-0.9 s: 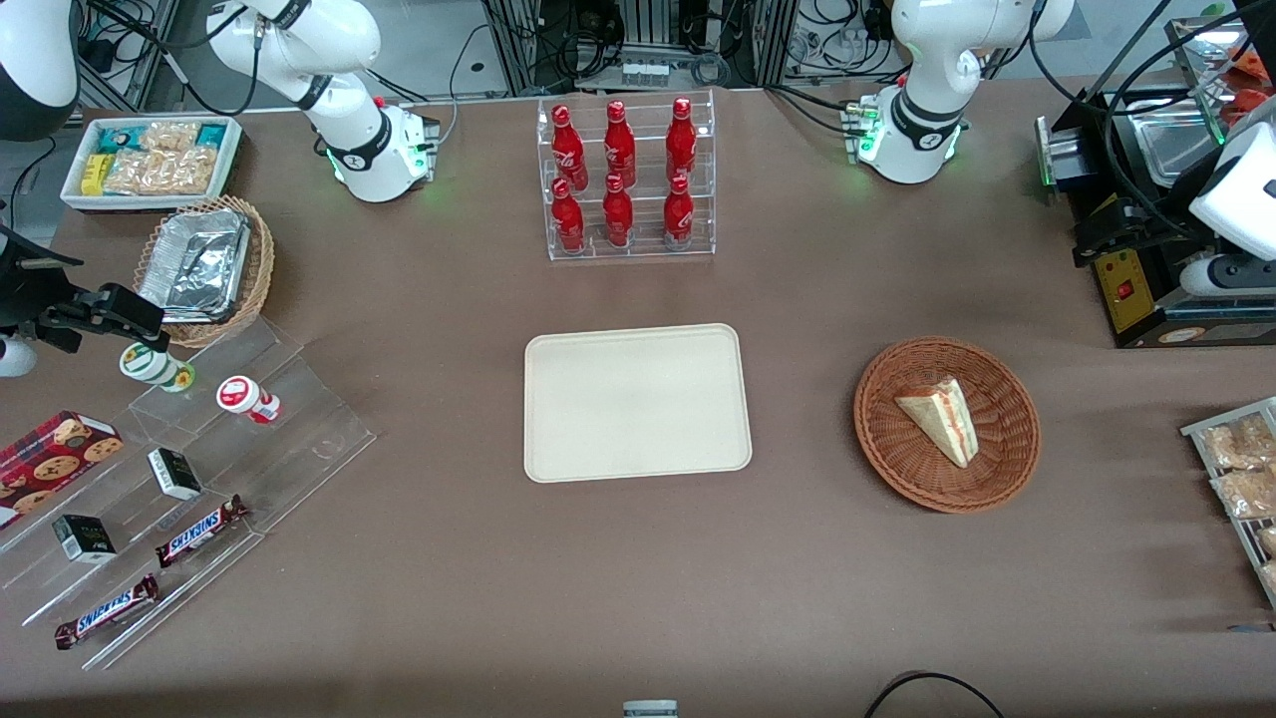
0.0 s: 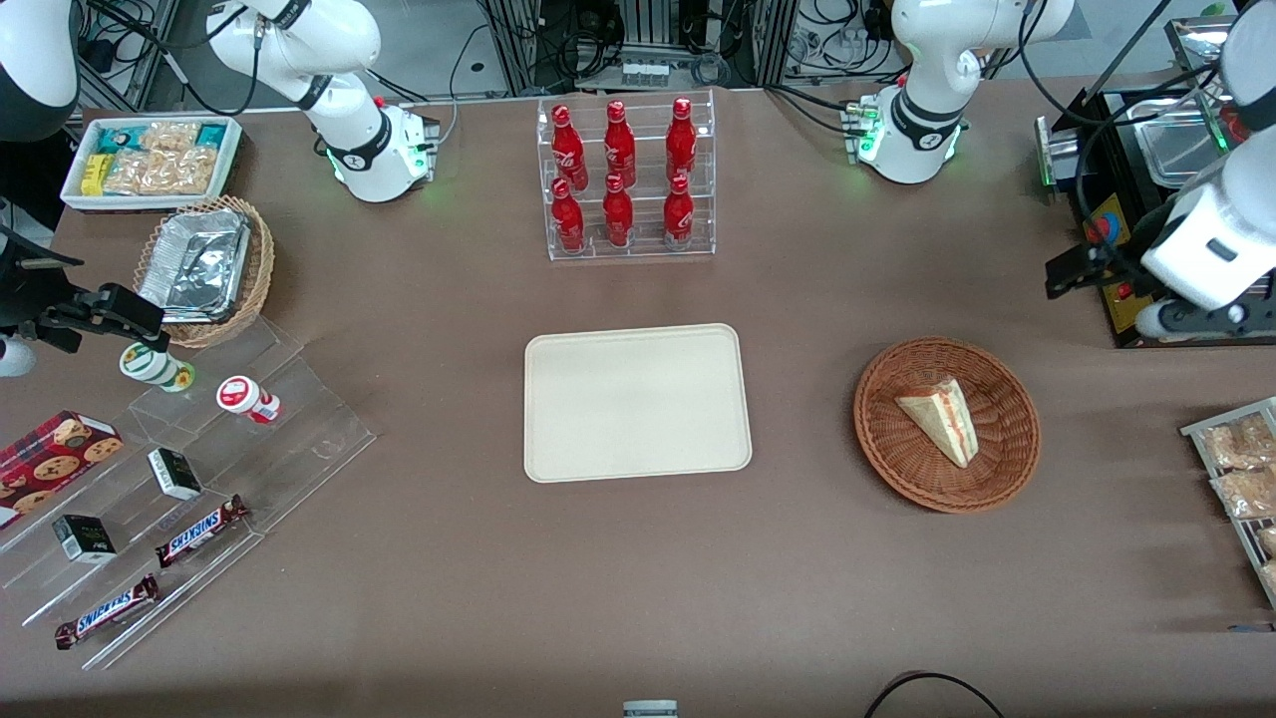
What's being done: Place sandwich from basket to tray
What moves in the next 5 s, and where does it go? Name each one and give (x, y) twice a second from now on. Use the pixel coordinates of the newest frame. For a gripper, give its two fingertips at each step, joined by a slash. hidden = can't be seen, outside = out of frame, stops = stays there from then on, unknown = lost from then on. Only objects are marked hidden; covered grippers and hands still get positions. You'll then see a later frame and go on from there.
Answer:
triangular sandwich: (943, 419) (943, 419) (943, 419) (943, 419) (943, 419) (943, 419) (943, 419) (942, 418) (941, 417) (848, 411) (751, 404)
gripper: (1051, 292)/(1131, 289) (1010, 340)/(1081, 338) (980, 367)/(1043, 362) (951, 389)/(1005, 370) (939, 409)/(983, 378) (925, 412)/(967, 381) (922, 415)/(963, 384) (926, 412)/(949, 394) (932, 400)/(944, 393) (860, 377)/(869, 375) (747, 367)/(757, 366)

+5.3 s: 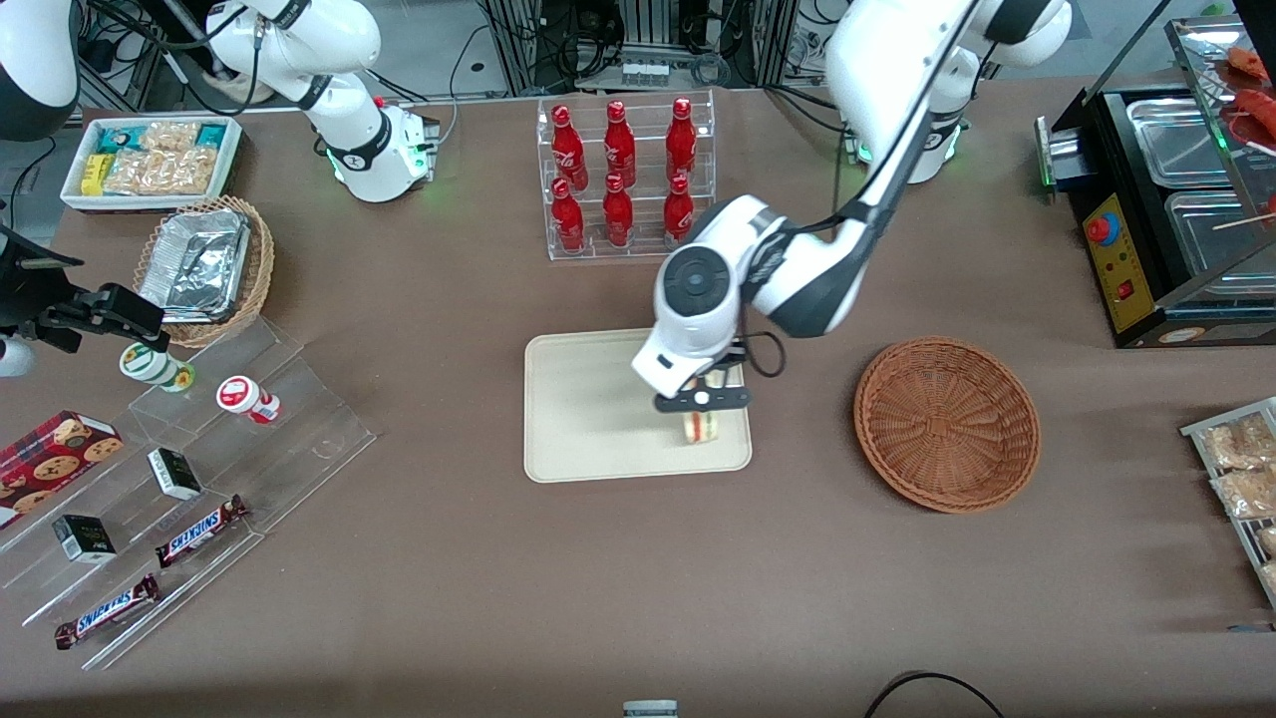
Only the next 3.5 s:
triangular sandwich: (698, 401) (651, 406) (643, 406) stops
gripper: (695, 372)/(704, 371) (643, 383)/(652, 383) (630, 381)/(639, 380) (633, 381)/(641, 380) (614, 386)/(652, 379) (609, 382)/(667, 372) (711, 381)/(776, 376) (850, 350)/(920, 355)

